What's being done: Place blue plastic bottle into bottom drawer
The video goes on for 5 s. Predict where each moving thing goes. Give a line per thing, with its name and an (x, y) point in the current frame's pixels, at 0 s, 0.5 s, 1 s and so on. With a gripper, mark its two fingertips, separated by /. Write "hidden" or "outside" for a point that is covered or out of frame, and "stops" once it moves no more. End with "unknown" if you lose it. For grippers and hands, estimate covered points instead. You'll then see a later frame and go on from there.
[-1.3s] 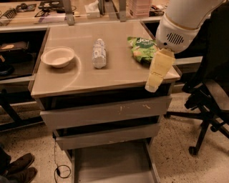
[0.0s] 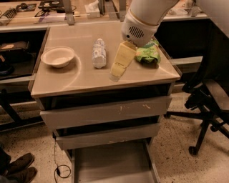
robot gripper with yellow fingers: (113, 79)/(130, 33) (108, 76)/(125, 32) (100, 72)/(120, 33) (93, 68)/(115, 34) (89, 61)/(112, 33) (87, 57)/(111, 33) (84, 56)/(109, 36) (80, 56)/(107, 39) (79, 58)/(107, 42) (79, 59)/(107, 44) (80, 61)/(107, 48)

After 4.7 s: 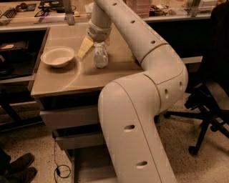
clear plastic bottle with blue label: (100, 54) (100, 55) (95, 57) (95, 57) (94, 56) (96, 56) (102, 59) (107, 65) (108, 70) (112, 74) (119, 82)
robot gripper with yellow fingers: (79, 60)/(107, 45) (82, 62)/(105, 49) (86, 62)/(99, 53) (88, 61)/(97, 53) (88, 60)/(97, 52) (89, 60)/(98, 51) (94, 63)/(104, 55) (99, 69)/(109, 61) (99, 74)/(110, 65) (102, 78)/(113, 68) (108, 86)/(120, 76)

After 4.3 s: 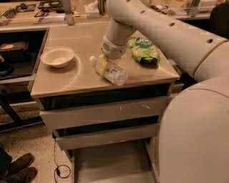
clear plastic bottle with blue label: (109, 71) (116, 79) (123, 87) (128, 97) (129, 123) (133, 140) (131, 154) (129, 163) (128, 165) (125, 168) (121, 171)
robot gripper with yellow fingers: (100, 75)/(111, 66) (106, 83)/(118, 74) (113, 92)/(125, 82) (117, 101)/(130, 91) (116, 127)/(131, 118) (119, 144)/(134, 134) (118, 157)/(133, 149) (117, 165)/(131, 158) (117, 167)/(131, 160) (114, 169)/(127, 164) (111, 171)/(124, 168)

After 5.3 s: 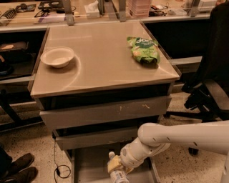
clear plastic bottle with blue label: (118, 173) (117, 174) (112, 178) (109, 181) (108, 182) (107, 180) (108, 177) (107, 177) (104, 175) (104, 173) (104, 171)
robot gripper with yellow fingers: (109, 173)/(121, 170) (108, 174)/(120, 172) (104, 177)/(114, 178) (102, 179)/(111, 181) (101, 179)/(110, 182) (101, 176)/(108, 181) (103, 173)/(108, 179) (102, 173)/(107, 178) (100, 171)/(106, 177) (100, 169)/(105, 175) (100, 167)/(104, 173)

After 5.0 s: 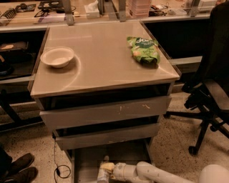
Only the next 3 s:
robot gripper with yellow fingers: (100, 167)/(104, 173) (101, 164)/(104, 171) (101, 162)/(104, 170) stops

